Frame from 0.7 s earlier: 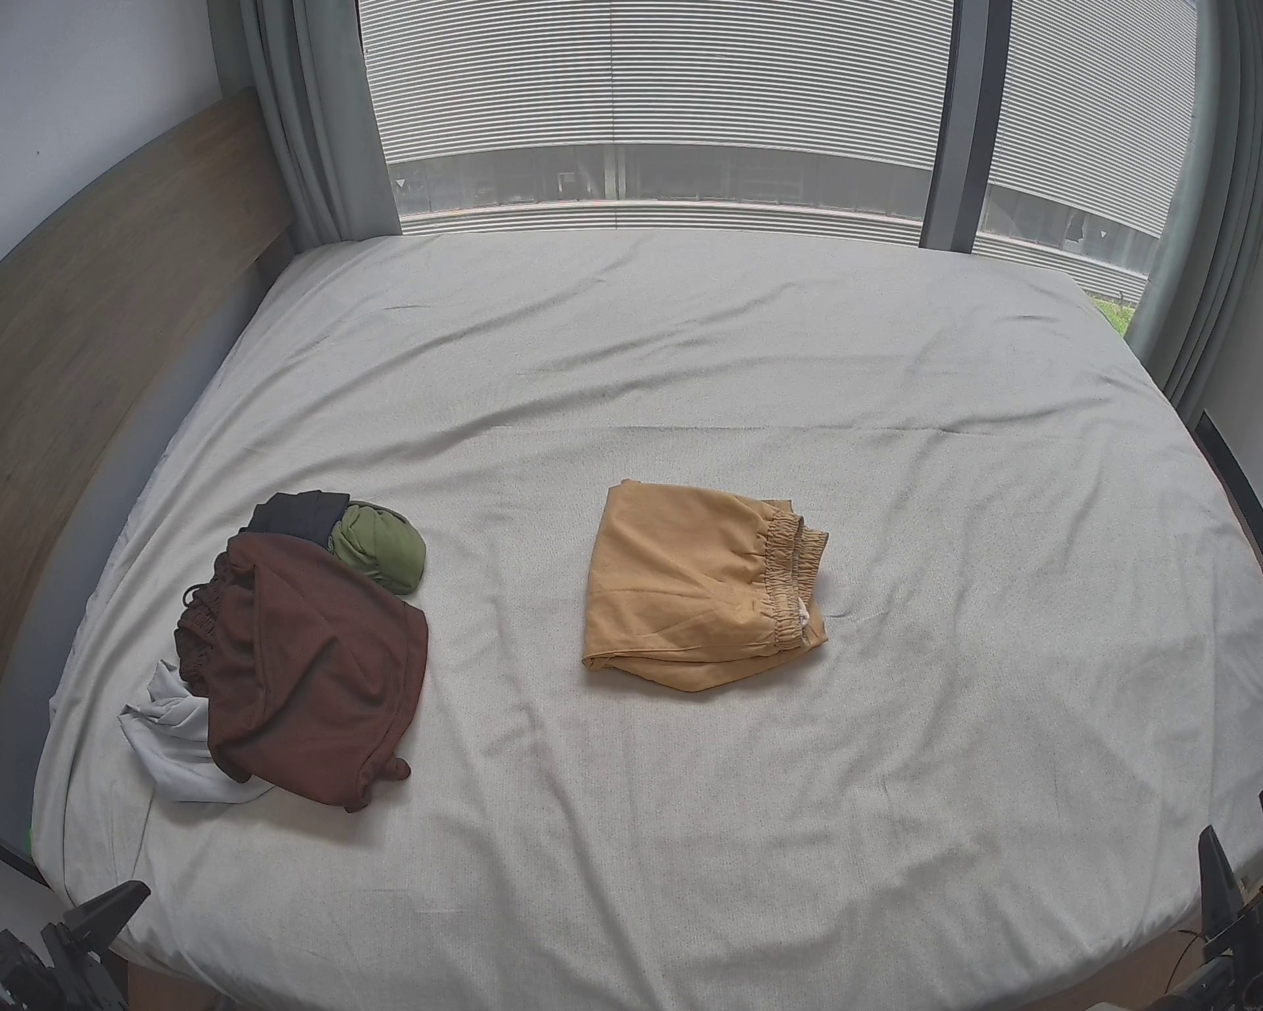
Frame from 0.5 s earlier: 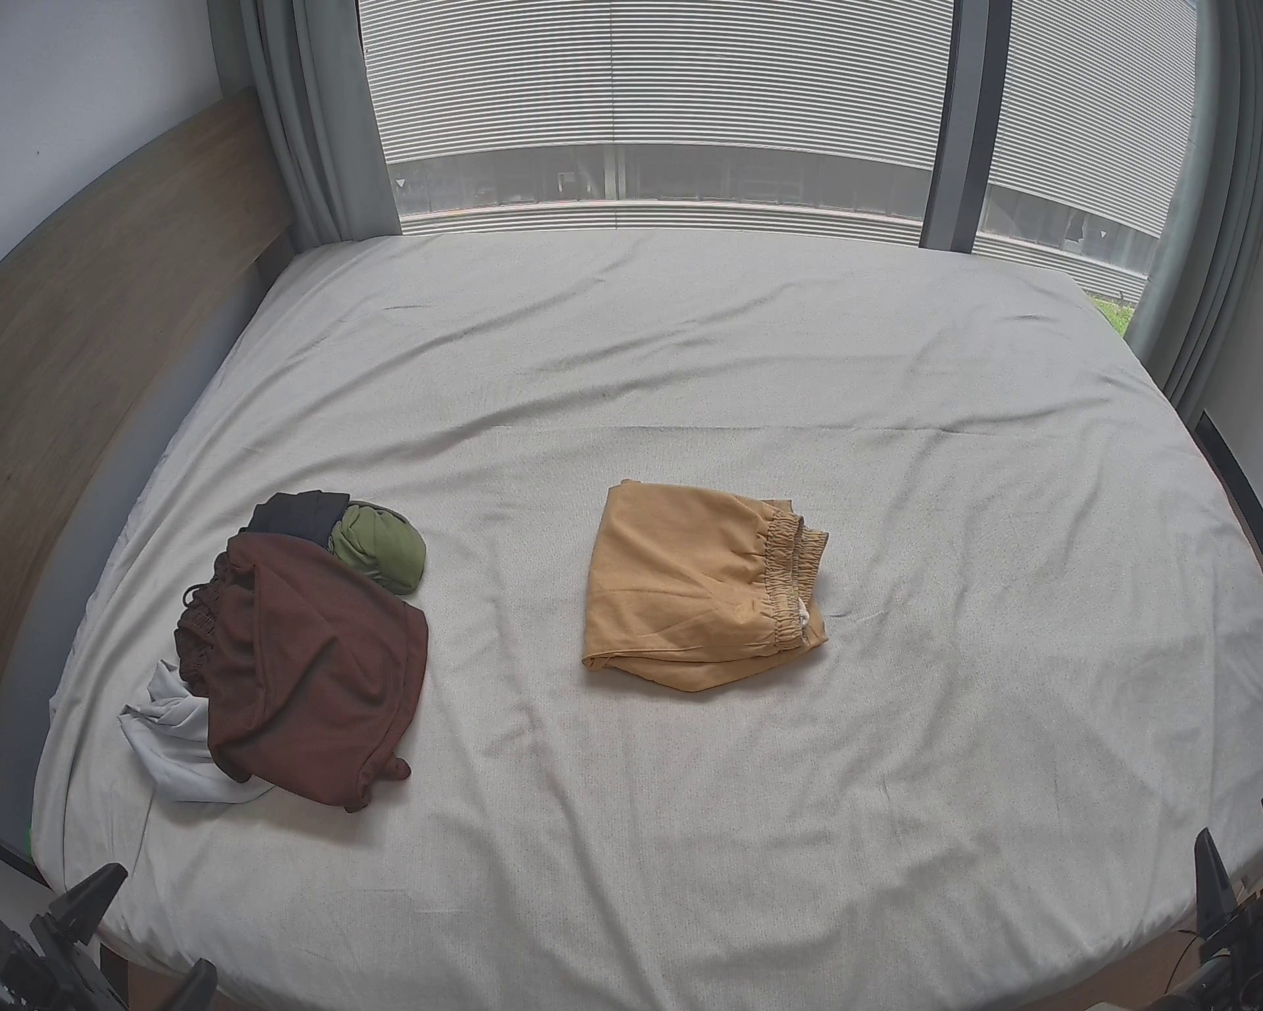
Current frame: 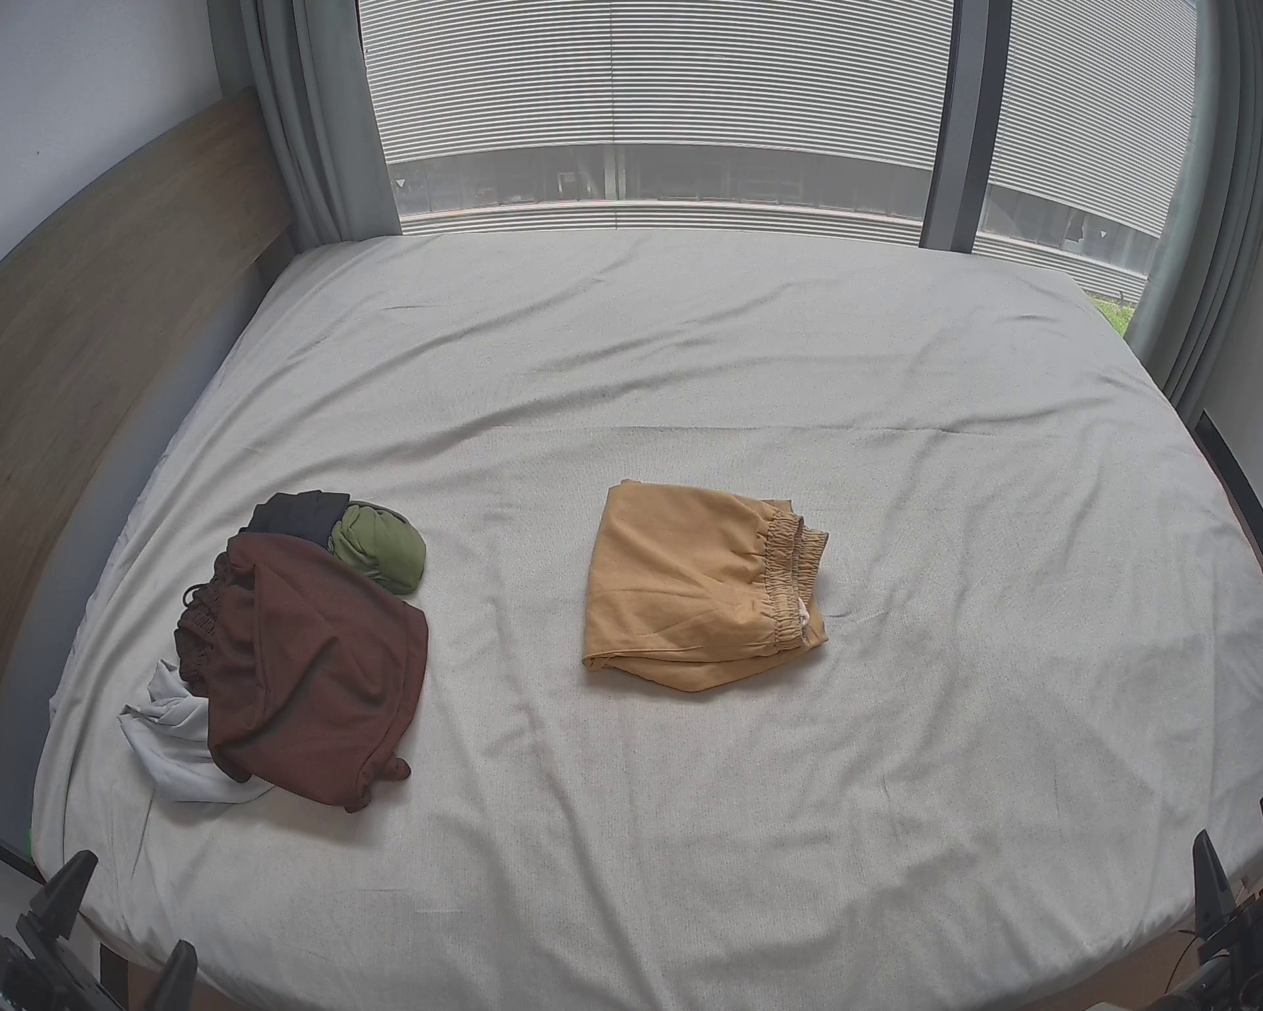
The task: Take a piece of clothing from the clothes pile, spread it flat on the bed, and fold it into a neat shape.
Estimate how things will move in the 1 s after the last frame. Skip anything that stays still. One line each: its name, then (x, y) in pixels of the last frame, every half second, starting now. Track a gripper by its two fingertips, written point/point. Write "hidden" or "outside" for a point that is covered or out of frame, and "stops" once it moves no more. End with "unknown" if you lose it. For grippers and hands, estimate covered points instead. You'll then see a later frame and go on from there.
robot's left gripper: (93, 854)/(184, 944) (57, 847)/(148, 899) (55, 846)/(145, 896)

